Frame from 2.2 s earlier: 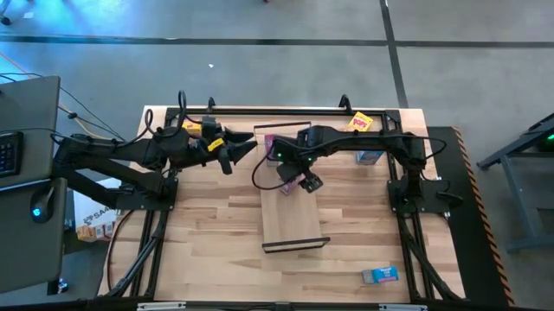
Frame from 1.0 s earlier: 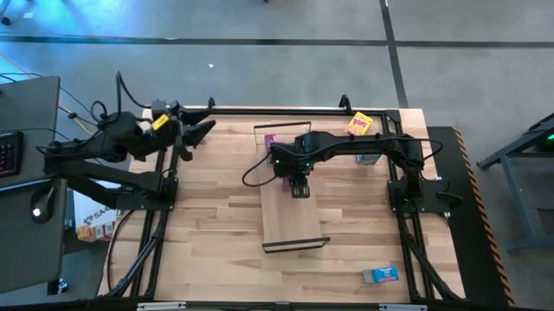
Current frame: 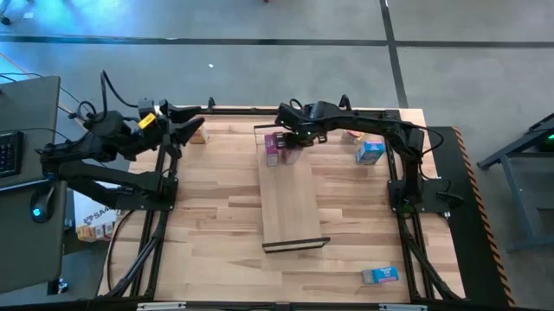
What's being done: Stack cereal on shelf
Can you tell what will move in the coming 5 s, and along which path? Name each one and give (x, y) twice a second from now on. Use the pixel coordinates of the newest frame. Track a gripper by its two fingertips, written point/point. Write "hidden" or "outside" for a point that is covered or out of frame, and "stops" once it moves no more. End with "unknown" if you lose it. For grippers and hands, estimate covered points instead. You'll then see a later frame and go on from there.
robot's right gripper: (289, 146)/(295, 146) (290, 145)/(297, 145) (289, 147)/(296, 146) (288, 147)/(297, 146) (284, 148)/(297, 146) (286, 143)/(300, 141) (298, 143)/(311, 136) (316, 148)/(317, 147) (304, 148)/(304, 149) (296, 150)/(296, 150) (295, 153)/(295, 153)

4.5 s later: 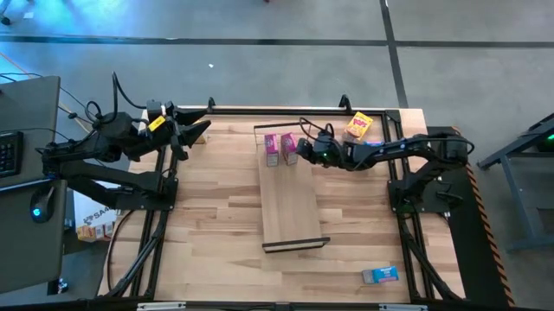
robot's left gripper: (208, 111)/(211, 121) (208, 111)/(211, 121) (208, 111)/(211, 121) (208, 111)/(211, 121) (209, 111)/(212, 121) (207, 111)/(211, 121) (212, 113)/(216, 122) (204, 102)/(215, 108) (187, 113)/(200, 118) (187, 118)/(201, 116) (186, 129)/(193, 117)
robot's right gripper: (296, 150)/(296, 150) (295, 153)/(295, 153) (296, 146)/(296, 146) (295, 142)/(295, 142) (294, 139)/(294, 139) (316, 141)/(316, 141) (330, 128)/(330, 128) (329, 127)/(329, 127) (322, 130)/(322, 130) stops

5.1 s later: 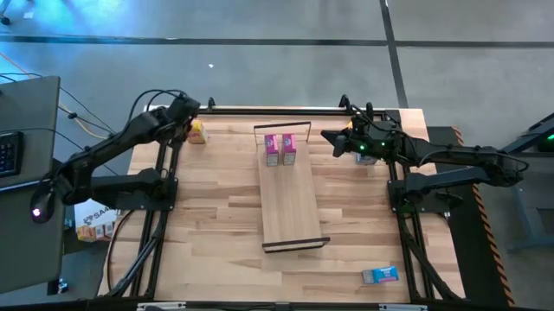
yellow cereal box: (195, 131) (195, 131) (195, 131) (195, 131) (195, 131) (193, 128) (192, 123) (193, 125) (205, 154) (230, 174) (248, 181)
robot's left gripper: (188, 127)/(194, 115) (192, 130)/(195, 117) (191, 132)/(193, 119) (192, 134)/(194, 120) (192, 136)/(194, 124) (193, 137)/(196, 124) (193, 135)/(196, 124) (196, 121)/(199, 114) (203, 152)/(210, 147) (232, 182)/(237, 178) (252, 176)/(260, 177)

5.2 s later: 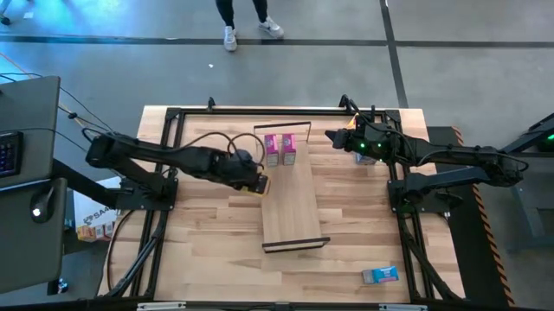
yellow cereal box: (255, 183) (261, 187) (264, 187) (266, 186) (268, 185) (271, 183) stops
robot's left gripper: (251, 181)/(259, 183) (257, 186)/(265, 187) (259, 184)/(267, 186) (261, 182)/(269, 185) (260, 183)/(269, 188) (260, 184)/(272, 190) (255, 159)/(265, 165) (239, 150)/(245, 159) (244, 208)/(244, 208) (261, 200)/(261, 200) (265, 199)/(265, 199)

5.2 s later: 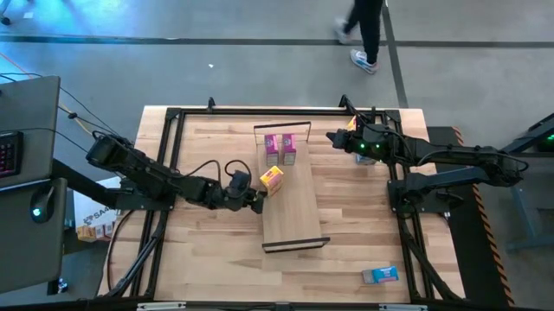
yellow cereal box: (272, 181) (274, 176) (274, 176) (274, 176) (274, 176) (274, 176) (274, 176) (273, 176) (273, 176) (268, 175) (255, 177)
robot's left gripper: (267, 194)/(267, 194) (271, 190)/(271, 190) (260, 179)/(260, 179) (245, 149)/(245, 149) (242, 142)/(242, 142) (240, 135)/(240, 135) (239, 135)/(239, 135) (239, 135)/(239, 135) (239, 135)/(239, 135) (239, 133)/(239, 133) (238, 145)/(238, 145)
robot's right gripper: (326, 133)/(326, 133) (326, 133)/(326, 133) (313, 158)/(313, 158) (287, 179)/(287, 179) (286, 173)/(286, 173) (287, 169)/(287, 169) (284, 179)/(284, 179) (284, 167)/(284, 167) (284, 175)/(284, 175) (277, 172)/(277, 172) (282, 171)/(282, 171)

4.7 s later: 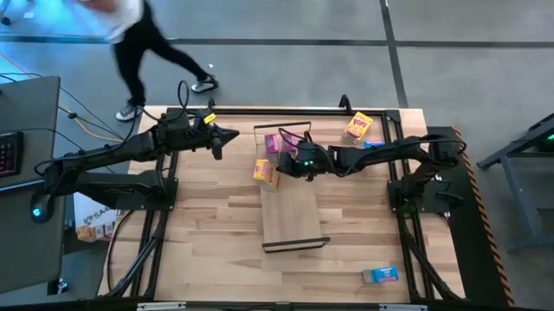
yellow cereal box: (266, 175) (249, 178) (233, 181) (233, 181) (233, 181) (233, 181) (233, 181) (233, 181) (233, 182) (233, 185) (232, 187)
robot's left gripper: (239, 133)/(239, 133) (235, 163)/(235, 163) (231, 175)/(231, 176) (226, 172)/(229, 184) (223, 167)/(223, 183) (222, 164)/(227, 177) (223, 165)/(233, 174) (226, 165)/(232, 171) (231, 158)/(232, 158) (233, 166)/(233, 166) (222, 188)/(222, 188)
robot's right gripper: (276, 170)/(276, 170) (286, 170)/(286, 170) (301, 168)/(301, 168) (302, 168)/(302, 168) (301, 166)/(301, 166) (288, 184)/(288, 184) (288, 187)/(288, 187) (287, 190)/(287, 190) (291, 188)/(291, 188) stops

